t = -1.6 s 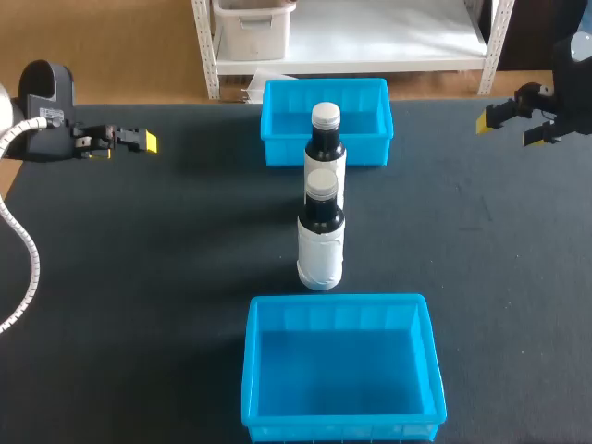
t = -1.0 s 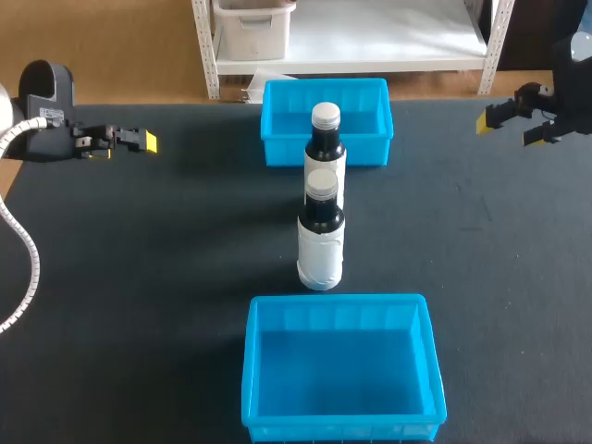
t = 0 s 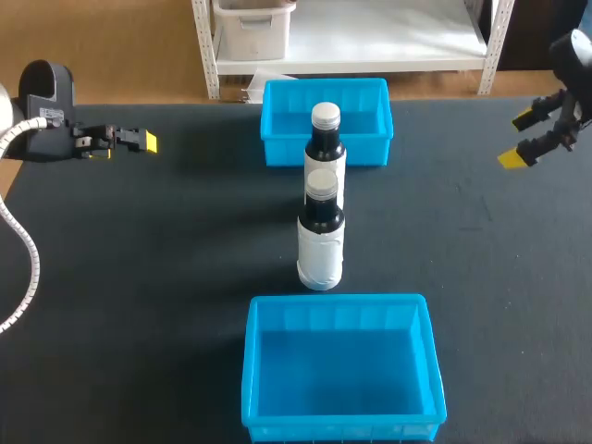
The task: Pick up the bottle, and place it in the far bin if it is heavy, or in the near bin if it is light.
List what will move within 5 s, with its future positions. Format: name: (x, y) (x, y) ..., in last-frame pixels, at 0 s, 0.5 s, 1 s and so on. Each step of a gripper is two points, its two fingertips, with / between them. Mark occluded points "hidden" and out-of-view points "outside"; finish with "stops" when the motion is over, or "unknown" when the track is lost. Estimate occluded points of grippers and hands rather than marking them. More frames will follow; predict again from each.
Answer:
robot's right gripper: (503, 162)/(515, 128) (456, 186)/(453, 143) (391, 218)/(392, 171) (349, 227)/(347, 182) (320, 230)/(316, 187) (317, 229)/(315, 187) (314, 228)/(312, 186) (314, 228)/(312, 185) (315, 225)/(314, 191) (314, 223)/(312, 194) (313, 218)/(311, 198)

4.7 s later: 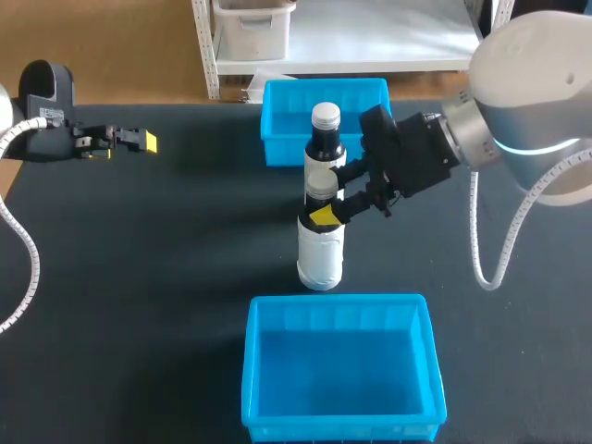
dark bottle with white wrap and cap: (321, 232) (321, 232) (321, 232) (321, 232) (323, 227) (338, 212) (387, 181) (427, 142) (430, 107) (415, 73) (386, 56)
robot's right gripper: (313, 218)/(312, 197) (312, 219)/(311, 198) (313, 218)/(312, 198) (314, 217)/(312, 197) (314, 211)/(312, 191) (327, 195)/(325, 175) (376, 164)/(375, 145) (425, 124)/(425, 106) (426, 89)/(426, 72) (410, 55)/(409, 38) (382, 29)/(382, 13)

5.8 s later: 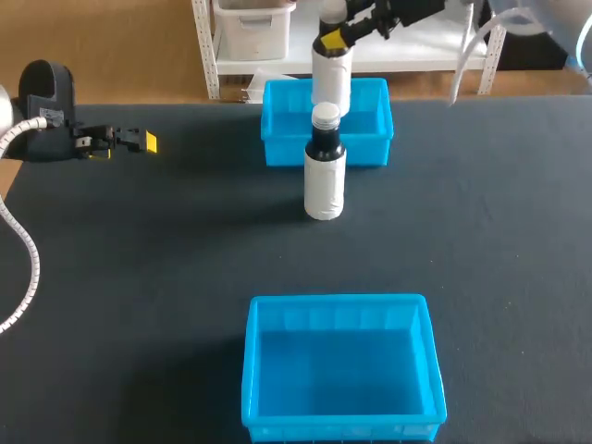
dark bottle with white wrap and cap: (331, 60) (310, 73) (299, 82) stops
robot's right gripper: (324, 42)/(324, 26) (298, 55)/(301, 39) (288, 66)/(293, 51) (284, 70)/(290, 55) (281, 74)/(293, 49) (315, 73)/(330, 44) (385, 92)/(382, 66) (398, 110)/(387, 85) (375, 139)/(361, 112) (349, 148)/(339, 120) (325, 153)/(319, 123)

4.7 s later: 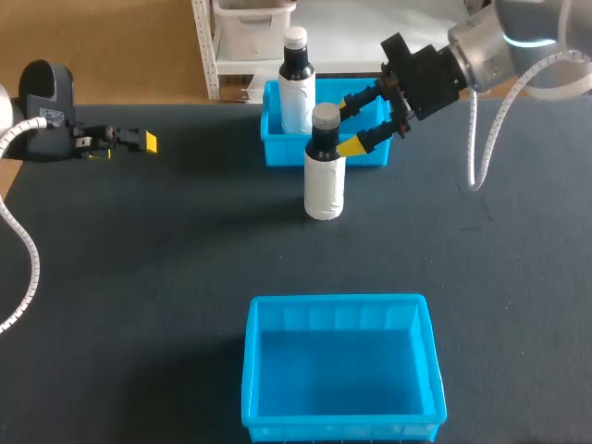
dark bottle with white wrap and cap: (325, 164) (325, 164) (327, 162) (329, 161) (336, 158) (363, 145) (395, 141) (420, 139) (432, 140) (433, 123) (445, 77)
robot's right gripper: (339, 151)/(330, 122) (319, 155)/(315, 124) (316, 151)/(313, 131) (314, 147)/(312, 132) (323, 137)/(321, 122) (352, 124)/(350, 109) (384, 119)/(384, 103) (416, 114)/(415, 97) (424, 124)/(421, 103) (421, 108)/(421, 86) (442, 47)/(443, 27)

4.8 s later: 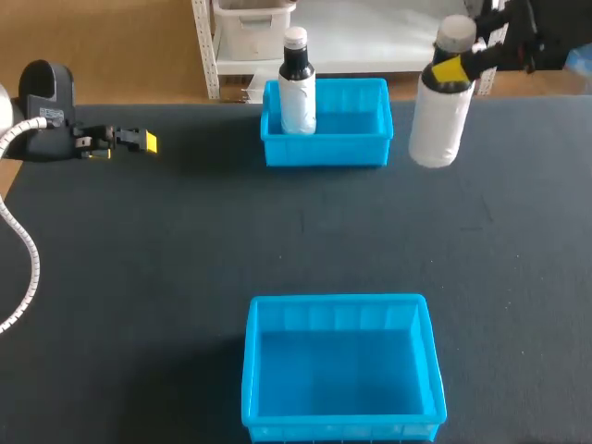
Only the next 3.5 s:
dark bottle with white wrap and cap: (444, 94) (447, 50) (430, 25) (391, 35) (370, 53) (364, 66) (358, 80) (354, 88)
robot's right gripper: (435, 73)/(435, 51) (444, 20)/(446, 0) outside (378, 14)/outside (359, 35)/(361, 20) (348, 48)/(351, 34) (344, 61)/(348, 47) (344, 70)/(348, 57)

